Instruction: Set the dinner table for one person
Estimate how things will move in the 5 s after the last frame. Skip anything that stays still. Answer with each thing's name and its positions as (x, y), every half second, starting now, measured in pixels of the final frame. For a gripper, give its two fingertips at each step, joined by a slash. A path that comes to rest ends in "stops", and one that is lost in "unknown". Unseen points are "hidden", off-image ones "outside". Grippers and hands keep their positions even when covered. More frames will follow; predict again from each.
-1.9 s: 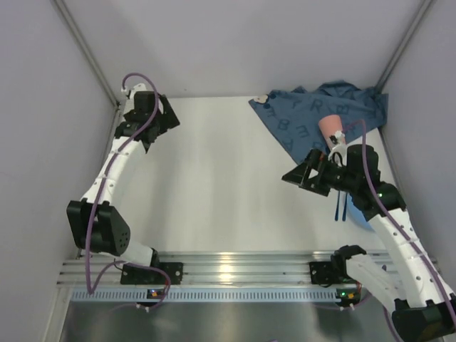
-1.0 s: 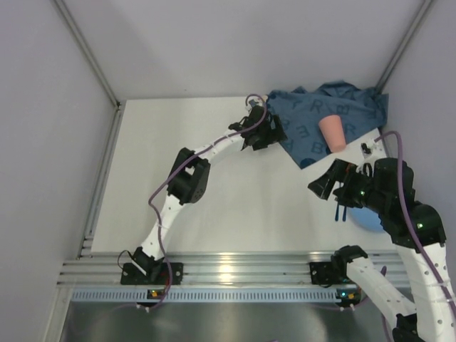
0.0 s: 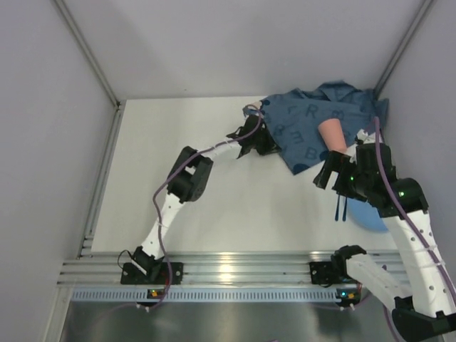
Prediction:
blue lettered placemat: (313, 124) (278, 148) (251, 160) (231, 163) (227, 163) (225, 162) (224, 160) (224, 160) (224, 160) (228, 164) (234, 169)
pink cup: (333, 136) (307, 174) (284, 196) (257, 205) (251, 206) (251, 203) (252, 200) (252, 200) (252, 200) (253, 207) (255, 216)
blue metal fork: (338, 196) (336, 198) (329, 207) (323, 208) (322, 207) (322, 207) (322, 207) (322, 207) (322, 207) (322, 207) (327, 218)
robot's left gripper: (279, 149)/(279, 149) (212, 183)/(212, 183) (192, 189)/(192, 189) (147, 182)/(168, 174) (190, 183)/(195, 182) (196, 202)/(196, 202) (197, 201)/(197, 201) (198, 201)/(198, 201) (197, 196)/(197, 196) (192, 174)/(192, 174) (185, 182)/(185, 182)
robot's right gripper: (316, 180)/(342, 188) (289, 159)/(312, 166) (284, 180)/(307, 185) (266, 151)/(288, 155) (259, 140)/(277, 147) (255, 127)/(269, 140) (263, 102)/(271, 119) (287, 86)/(290, 105) (271, 130)/(272, 130) (271, 166)/(271, 166) (286, 196)/(286, 196)

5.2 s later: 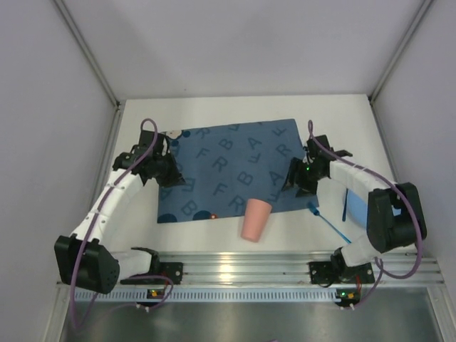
pink cup: (256, 219) (256, 219) (248, 226) (237, 236) (233, 241) (234, 247) (223, 253) (208, 244) (231, 190) (280, 138) (288, 138)
robot's left gripper: (184, 182)/(184, 182) (181, 197)/(181, 197) (177, 207)/(177, 207) (178, 210)/(178, 210) (188, 204)/(188, 204) (194, 193)/(194, 193) (189, 196)/(189, 196) (187, 199)/(187, 199) (188, 187)/(188, 187) (193, 184)/(193, 184) (198, 184)/(198, 184)
robot's right gripper: (282, 190)/(296, 195) (268, 181)/(288, 185) (246, 208)/(265, 206) (250, 218)/(251, 218) (236, 211)/(252, 208) (249, 227)/(266, 232) (222, 242)/(235, 249) (215, 243)/(216, 243) (200, 178)/(200, 178) (282, 132)/(282, 132) (285, 128)/(285, 128)

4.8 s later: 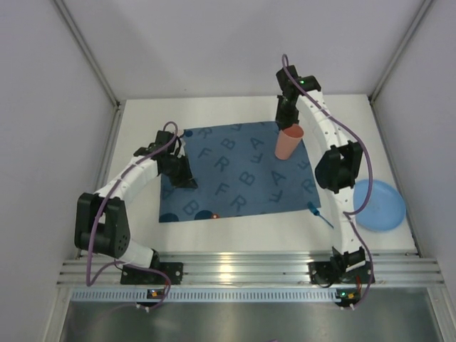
pink cup: (289, 141) (288, 134) (285, 130) (283, 128) stops
light blue plate: (376, 204) (376, 204) (376, 204) (376, 204) (376, 204) (376, 204) (379, 207) (379, 159) (294, 146) (243, 157) (235, 168)
robot's left gripper: (197, 186)/(197, 186) (200, 181)/(200, 181) (200, 177)/(200, 177) (200, 176)/(200, 176) (203, 181)/(203, 181) (204, 183)/(204, 183) (204, 183)/(204, 183) (204, 181)/(204, 181) (190, 165)/(190, 165) (174, 168)/(174, 168) (172, 170)/(172, 170)
robot's right gripper: (282, 129)/(282, 129) (287, 126)/(287, 126) (277, 116)/(277, 117) (265, 118)/(283, 119) (351, 116)/(376, 129) (342, 189)/(359, 196) (352, 195)/(353, 195) (361, 162)/(362, 162) (256, 123)/(256, 123) (223, 169)/(223, 169) (205, 185)/(222, 176)

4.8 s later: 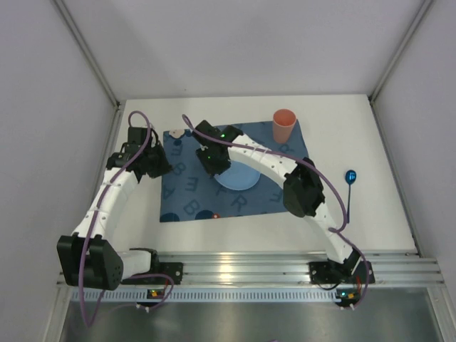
blue metal spoon: (349, 196) (349, 196) (349, 196) (348, 195) (344, 189) (319, 175) (279, 182) (271, 177) stops
robot's left gripper: (172, 170)/(172, 170) (174, 171)/(174, 171) (184, 176)/(184, 176) (185, 174)/(185, 174) (184, 171)/(184, 171) (185, 166)/(185, 166) (184, 170)/(184, 170) (182, 170)/(182, 170) (182, 173)/(182, 173) (183, 177)/(183, 177) (182, 183)/(182, 183)
robot's right gripper: (210, 178)/(218, 174) (249, 171)/(269, 166) (339, 188)/(355, 196) (347, 191)/(355, 196) (351, 188)/(351, 188) (321, 151)/(321, 151) (278, 176)/(278, 176) (270, 167)/(276, 166) (287, 176)/(300, 175) (312, 205)/(326, 209) (312, 215)/(323, 220)

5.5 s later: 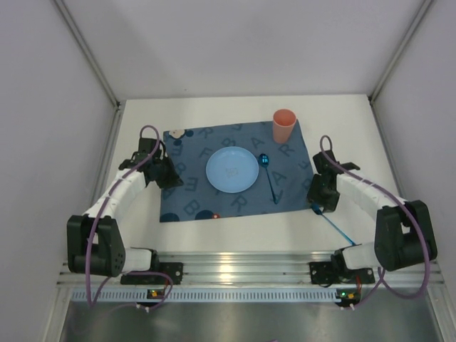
blue metal fork: (333, 224) (332, 223) (340, 218) (348, 214) (348, 214) (348, 215) (344, 215) (324, 190) (269, 155) (191, 179) (191, 182)
robot's left gripper: (183, 183)/(183, 183) (183, 183)/(183, 183) (184, 178)/(184, 178) (185, 176)/(185, 176) (187, 181)/(187, 181) (187, 184)/(187, 184) (186, 184)/(186, 184) (185, 182)/(185, 182) (180, 167)/(180, 167) (168, 174)/(168, 174) (164, 182)/(164, 182)
robot's right gripper: (311, 206)/(323, 211) (301, 207)/(313, 212) (316, 195)/(327, 200) (335, 171)/(347, 177) (343, 196)/(356, 204) (340, 205)/(351, 212) (345, 208)/(345, 208) (347, 194)/(347, 194) (254, 133)/(254, 133) (189, 170)/(189, 170) (183, 171)/(194, 173)

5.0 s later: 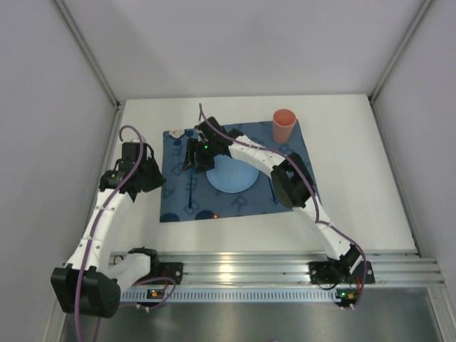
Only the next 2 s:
robot's left gripper: (164, 182)/(164, 182) (166, 182)/(166, 182) (157, 172)/(171, 166) (146, 177)/(169, 170) (154, 176)/(177, 179)
robot's right gripper: (183, 171)/(194, 173) (181, 155)/(197, 155) (257, 199)/(273, 189) (291, 214)/(306, 208) (312, 211)/(325, 213)

